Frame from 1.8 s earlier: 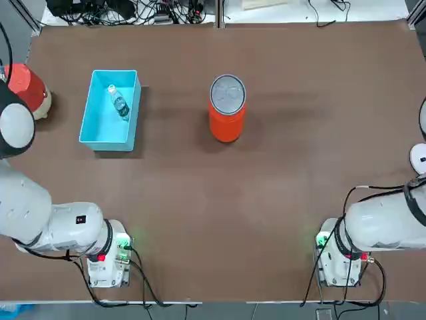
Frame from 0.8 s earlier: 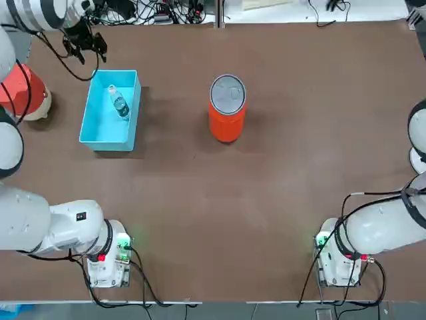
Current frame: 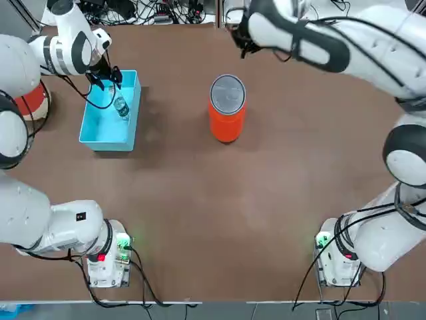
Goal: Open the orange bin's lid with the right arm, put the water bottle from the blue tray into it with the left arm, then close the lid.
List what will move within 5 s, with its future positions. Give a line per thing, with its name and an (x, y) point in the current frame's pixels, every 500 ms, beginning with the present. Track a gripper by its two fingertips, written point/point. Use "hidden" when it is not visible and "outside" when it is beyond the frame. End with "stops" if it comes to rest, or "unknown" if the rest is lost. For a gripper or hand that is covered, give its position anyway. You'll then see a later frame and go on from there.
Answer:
clear water bottle: (118, 102) (118, 102) (118, 100) (115, 93) (113, 86) (113, 74) (125, 64) (154, 61) (187, 65) (210, 77) (217, 80)
grey round bin lid: (228, 94) (228, 94) (228, 94) (228, 94) (229, 92) (231, 90) stops
left gripper: (102, 89)/(120, 87) (107, 92)/(119, 91) (109, 90)/(116, 88) (106, 81)/(113, 79) (103, 73)/(111, 71) (101, 58)/(110, 55) (113, 47)/(123, 44) (141, 43)/(151, 40) (175, 47)/(185, 43) (199, 62)/(209, 58) (206, 66)/(215, 62)
right gripper: (241, 57)/(244, 58) (222, 77)/(225, 78) (218, 88)/(221, 89) (216, 94)/(220, 94) (216, 98)/(219, 98) (217, 88)/(220, 89) (232, 65)/(235, 65) (253, 46)/(256, 47) (269, 38)/(272, 39) stops

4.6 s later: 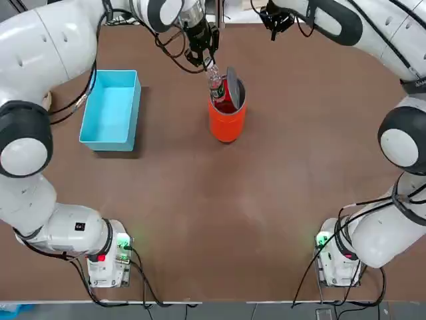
grey round bin lid: (233, 87) (233, 87) (234, 87) (234, 87) (234, 87) (234, 87) (231, 90) (229, 93) stops
left gripper: (203, 65)/(213, 61) (207, 66)/(216, 63) (202, 66)/(219, 56) (166, 44)/(190, 35) (131, 30)/(157, 24) (97, 22)/(121, 18) (79, 23)/(101, 20) (71, 24)/(91, 22) outside outside outside
right gripper: (272, 40)/(274, 41) (272, 39)/(274, 40) (272, 39)/(274, 40) (261, 44)/(263, 45) (250, 57)/(252, 58) (239, 76)/(241, 76) (229, 84)/(232, 85) (222, 89)/(225, 90) (220, 93)/(223, 93) (219, 95)/(222, 95) (219, 85)/(222, 86)

